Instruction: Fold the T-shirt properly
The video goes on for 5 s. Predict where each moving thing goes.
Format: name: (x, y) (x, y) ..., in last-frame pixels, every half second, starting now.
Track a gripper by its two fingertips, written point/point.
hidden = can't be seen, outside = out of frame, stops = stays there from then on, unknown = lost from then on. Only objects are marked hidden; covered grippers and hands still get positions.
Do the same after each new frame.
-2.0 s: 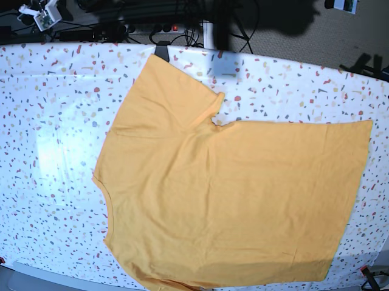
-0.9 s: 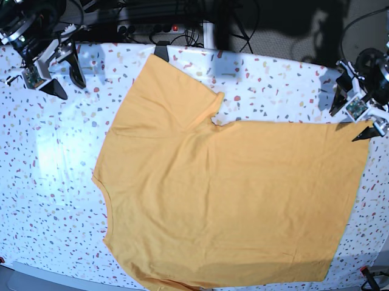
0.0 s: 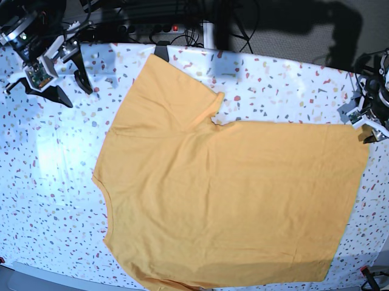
yellow T-shirt: (225, 190) (225, 190) (225, 190) (225, 190) (225, 190) (225, 191) (225, 191) (225, 191) (226, 194) (227, 200) (222, 207)
robot's left gripper: (363, 134)/(356, 119) (357, 126)/(357, 126) (352, 136)/(347, 124) (363, 131)/(360, 124) (360, 127)/(360, 127) (359, 127)/(359, 127) (359, 127)/(359, 127) (359, 127)/(359, 127) (359, 128)/(359, 128) (362, 151)/(361, 150) (352, 192)/(351, 191)
robot's right gripper: (99, 86)/(82, 101) (128, 73)/(114, 90) (132, 70)/(119, 87) (133, 70)/(120, 86) (132, 65)/(113, 88) (168, 57)/(155, 81) (176, 64)/(165, 84) (168, 72)/(168, 73) (169, 91)/(169, 92) (168, 143)/(167, 144) (155, 189)/(154, 189)

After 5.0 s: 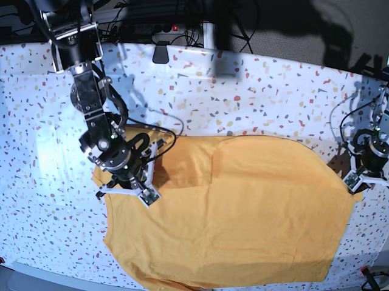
yellow T-shirt: (222, 207) (219, 219) (217, 226) (217, 227) (217, 230) (218, 230) (219, 229) (221, 229) (223, 229) stops
robot's left gripper: (352, 192)/(351, 191) (346, 220)/(345, 219) (329, 219)/(329, 218) (331, 222)/(331, 222) (331, 223)/(331, 222) (331, 224)/(330, 224) (330, 224)/(330, 224) (345, 237)/(336, 232) (334, 229)/(324, 228) (309, 212)/(300, 210) (308, 195)/(302, 194)
robot's right gripper: (155, 189)/(154, 189) (148, 230)/(147, 230) (136, 257)/(135, 257) (135, 264)/(134, 264) (133, 266)/(132, 267) (145, 249)/(144, 250) (134, 266)/(116, 277) (139, 264)/(119, 272) (147, 226)/(127, 232) (142, 202)/(123, 204) (138, 194)/(120, 196)

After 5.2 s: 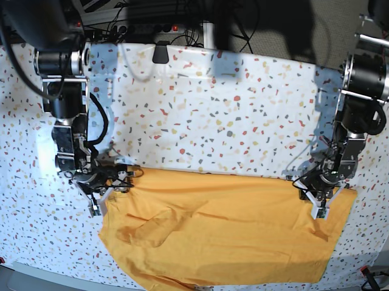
yellow T-shirt: (224, 227) (206, 212) (190, 187) (184, 161) (179, 141) (179, 140) stops
robot's left gripper: (306, 190)/(301, 189) (290, 173)/(285, 171) (279, 141)/(273, 139) (274, 104)/(268, 101) (268, 81)/(262, 78) (268, 79)/(262, 76) (267, 88)/(261, 85) (282, 152)/(276, 148) (309, 231)/(299, 226) (317, 222)/(308, 224) (312, 196)/(303, 198)
robot's right gripper: (126, 187)/(108, 190) (104, 160)/(86, 165) (86, 122)/(69, 130) (73, 93)/(55, 99) (62, 77)/(44, 85) (53, 79)/(34, 86) (60, 105)/(40, 115) (72, 140)/(51, 148) (93, 163)/(72, 168) (103, 154)/(83, 160) (109, 150)/(89, 157)

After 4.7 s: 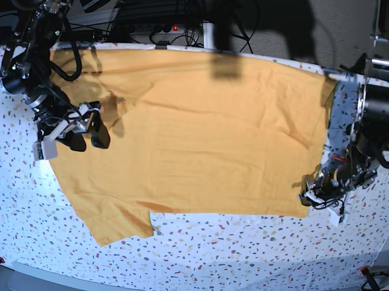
yellow T-shirt: (181, 138) (181, 138) (181, 138) (181, 138) (180, 138) (180, 138) (179, 139) (177, 144) (176, 143) (176, 135) (178, 125)
robot's left gripper: (311, 201)/(302, 203) (302, 194)/(293, 196) (298, 201)/(297, 201) (298, 202)/(298, 202) (298, 201)/(298, 202) (297, 202)/(297, 202) (295, 203)/(295, 203) (286, 212)/(285, 212) (292, 205)/(291, 205) (314, 201)/(313, 201) (306, 173)/(305, 173)
robot's right gripper: (109, 150)/(89, 157) (109, 150)/(89, 157) (109, 153)/(88, 160) (75, 195)/(58, 194) (82, 187)/(65, 186) (75, 186)/(58, 185) (67, 180)/(67, 180) (62, 194)/(61, 194) (66, 195)/(66, 196) (50, 180)/(50, 180) (43, 152)/(42, 152)

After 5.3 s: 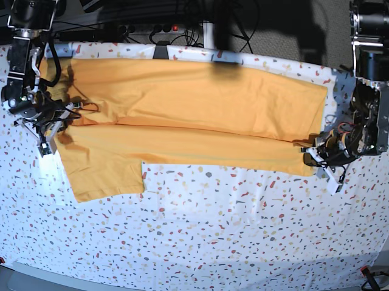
yellow T-shirt: (179, 120) (180, 120) (180, 120) (180, 120) (180, 120) (180, 120) (180, 120) (180, 120) (181, 117) (182, 109) (180, 105)
robot's left gripper: (306, 160)/(305, 160) (313, 156)/(299, 155) (318, 182)/(304, 181) (304, 172)/(290, 170) (296, 173)/(295, 173) (293, 175)/(293, 174) (293, 175)/(292, 175) (293, 190)/(292, 190) (290, 176)/(289, 176) (304, 157)/(303, 156) (313, 129)/(312, 129)
robot's right gripper: (67, 134)/(66, 134) (81, 130)/(62, 136) (80, 159)/(60, 166) (82, 187)/(61, 192) (81, 191)/(61, 195) (77, 205)/(60, 202) (77, 183)/(75, 182) (78, 198)/(78, 198) (81, 155)/(80, 155) (42, 121)/(42, 121) (35, 82)/(35, 82)

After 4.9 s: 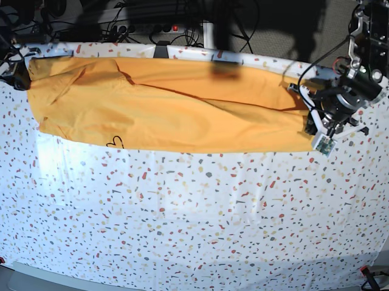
yellow T-shirt: (179, 106) (181, 103) (182, 104) (184, 104) (187, 104) (189, 104) (189, 104) (191, 104) (191, 131) (185, 144) (181, 144)
robot's left gripper: (309, 130)/(308, 129) (320, 129)/(319, 129) (316, 142)/(315, 142) (318, 130)/(317, 129) (326, 123)/(325, 122) (346, 135)/(325, 128) (315, 147)/(292, 139) (297, 115)/(277, 107) (297, 139)/(277, 135) (280, 157)/(261, 153) (286, 173)/(266, 168)
robot's right gripper: (30, 92)/(30, 92) (52, 65)/(52, 65) (38, 126)/(37, 126) (62, 133)/(62, 133) (37, 132)/(37, 132) (49, 139)/(34, 139) (67, 150)/(54, 151) (109, 113)/(94, 119) (104, 142)/(90, 144) (84, 154)/(69, 155) (65, 175)/(51, 175)

